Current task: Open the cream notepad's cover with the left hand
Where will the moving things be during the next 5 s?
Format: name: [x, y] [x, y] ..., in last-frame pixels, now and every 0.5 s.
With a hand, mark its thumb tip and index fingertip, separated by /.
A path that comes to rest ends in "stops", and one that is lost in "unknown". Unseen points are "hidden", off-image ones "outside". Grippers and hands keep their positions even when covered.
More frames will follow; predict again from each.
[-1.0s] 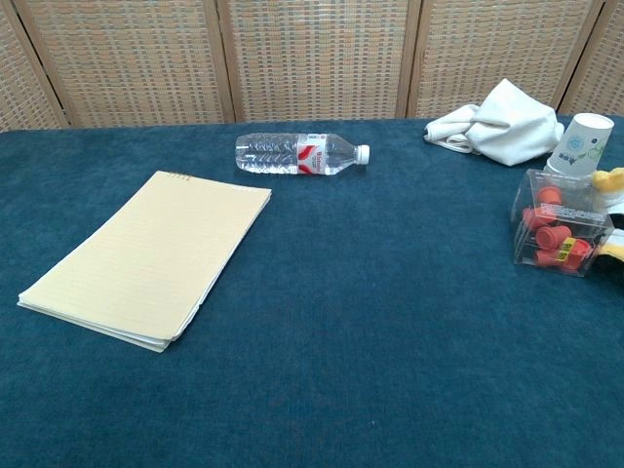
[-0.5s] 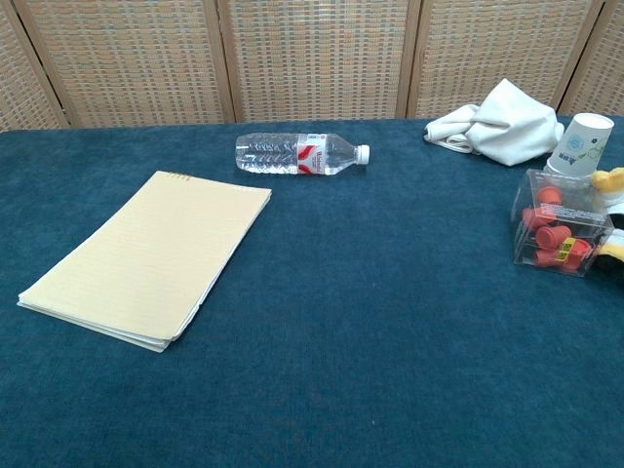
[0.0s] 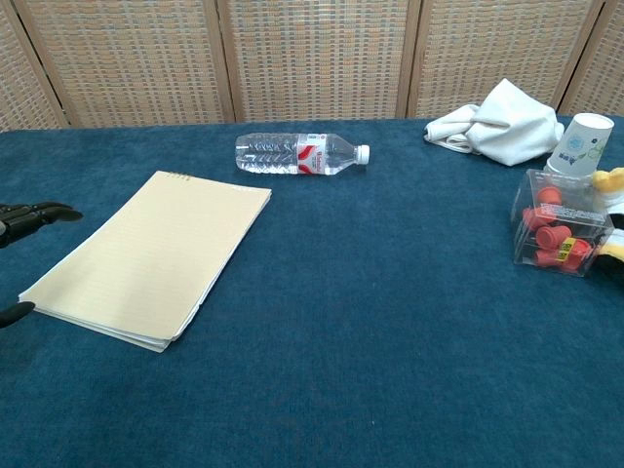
cream notepad: [149, 256] [149, 256] [149, 256] [150, 256] [152, 254] [152, 254] [155, 250] [159, 246] stops
left robot hand: [34, 305]/[82, 215] [64, 329]/[110, 243] [74, 328]/[117, 241] [80, 326]/[119, 241] [82, 323]/[121, 239] [82, 320]/[120, 237] [84, 312]/[121, 236] [84, 289]/[121, 219] [90, 267]/[129, 196] [103, 262]/[141, 191] [104, 252]/[134, 198]

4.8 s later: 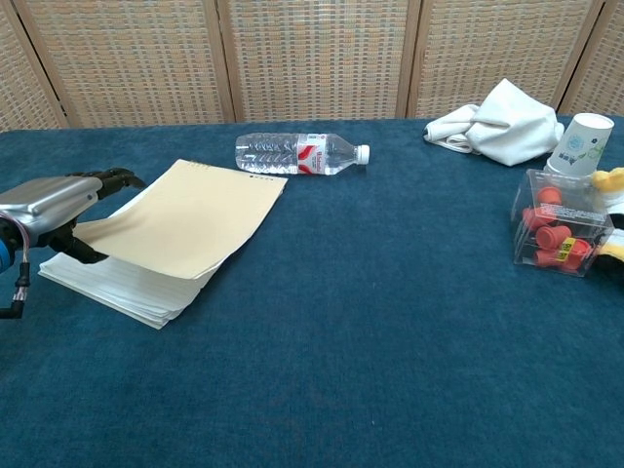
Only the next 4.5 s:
cream notepad: [166, 238] [158, 251] [142, 276] [105, 334] [92, 314] [97, 276] [107, 265] [114, 263] [123, 298] [123, 298]
left robot hand: [109, 254]/[145, 186] [97, 250]/[118, 215] [62, 263]/[72, 257] outside outside outside outside [68, 105]/[74, 31] [56, 82]/[22, 2] outside

